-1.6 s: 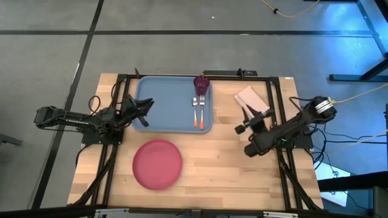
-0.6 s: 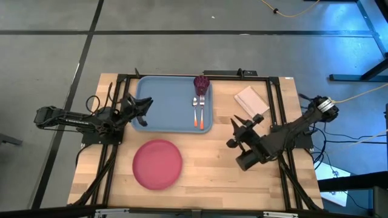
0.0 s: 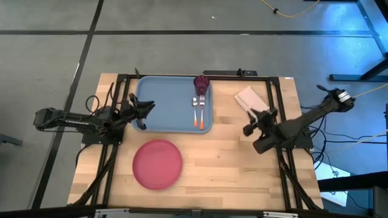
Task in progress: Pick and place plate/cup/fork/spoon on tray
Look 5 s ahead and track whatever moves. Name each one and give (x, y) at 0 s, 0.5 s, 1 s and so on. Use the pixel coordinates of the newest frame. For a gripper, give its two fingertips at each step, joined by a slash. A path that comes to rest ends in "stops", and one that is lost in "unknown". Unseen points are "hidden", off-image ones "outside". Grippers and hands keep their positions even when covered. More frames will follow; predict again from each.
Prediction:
robot's left gripper: (154, 102)/(155, 104) (153, 99)/(154, 101) (154, 100)/(155, 103) (155, 102)/(155, 104) (158, 109)/(158, 111) (158, 107)/(159, 109) (158, 106)/(158, 109) (155, 129)/(155, 131) (148, 137)/(148, 139) (148, 140)/(148, 142) (149, 141)/(149, 143)
robot's right gripper: (248, 110)/(251, 108) (235, 154)/(234, 150) (235, 141)/(234, 136) (238, 124)/(238, 120) (243, 126)/(243, 122) stops

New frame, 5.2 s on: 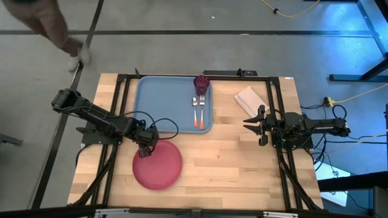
robot's left gripper: (149, 141)/(149, 143) (150, 137)/(150, 139) (151, 133)/(151, 136) stops
robot's right gripper: (243, 125)/(243, 121) (243, 125)/(243, 122) (243, 125)/(243, 122) (243, 125)/(243, 122) (243, 125)/(243, 122) (243, 125)/(243, 122) (243, 126)/(243, 122) (243, 127)/(243, 124) (240, 130)/(240, 126) (240, 137)/(240, 134) (240, 137)/(240, 134)

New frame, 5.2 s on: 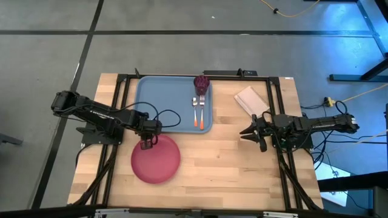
robot's left gripper: (150, 133)/(151, 136) (150, 136)/(150, 138) (150, 135)/(150, 138) (150, 135)/(150, 138) (150, 135)/(150, 138) (150, 135)/(150, 138) (150, 135)/(150, 138) (154, 136)/(154, 138) (182, 127)/(183, 130) (191, 139)/(192, 141) (198, 140)/(198, 143)

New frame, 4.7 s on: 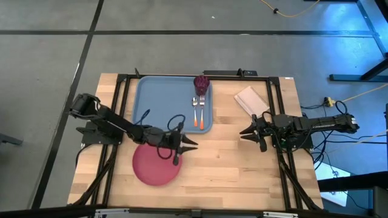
robot's left gripper: (197, 144)/(197, 147) (194, 132)/(193, 135) (177, 128)/(176, 130) (169, 124)/(169, 127) (163, 122)/(163, 125) (166, 135)/(165, 138) (153, 141)/(154, 143) (139, 143)/(141, 145) (140, 142)/(142, 144) (140, 145)/(142, 147) (142, 145)/(143, 146)

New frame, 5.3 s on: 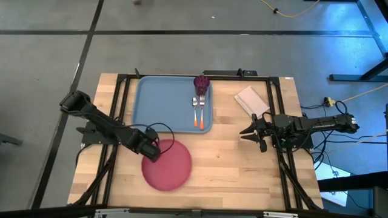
pink plate: (167, 165) (168, 134) (161, 110) (163, 105) stops
robot's left gripper: (149, 146)/(149, 146) (150, 119)/(150, 119) (142, 99)/(142, 99) (145, 93)/(145, 93) (144, 91)/(145, 91) (145, 91)/(146, 92) (141, 98)/(142, 98) (138, 106)/(139, 106) (140, 105)/(142, 106) (152, 96)/(153, 97) (153, 105)/(154, 106)

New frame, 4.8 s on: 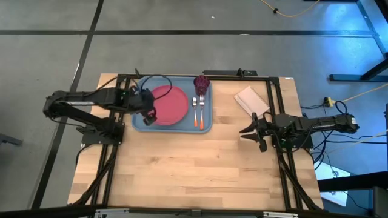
robot's left gripper: (151, 104)/(152, 105) (160, 117)/(160, 119) (156, 123)/(156, 124) stops
robot's right gripper: (240, 137)/(239, 133) (242, 138)/(240, 134) (246, 136)/(244, 132) (248, 138)/(246, 134) (246, 140)/(245, 136) (248, 139)/(247, 135) (249, 138)/(248, 134) (248, 137)/(247, 133) (247, 132)/(246, 128) (244, 129)/(243, 125) (244, 129)/(243, 125)

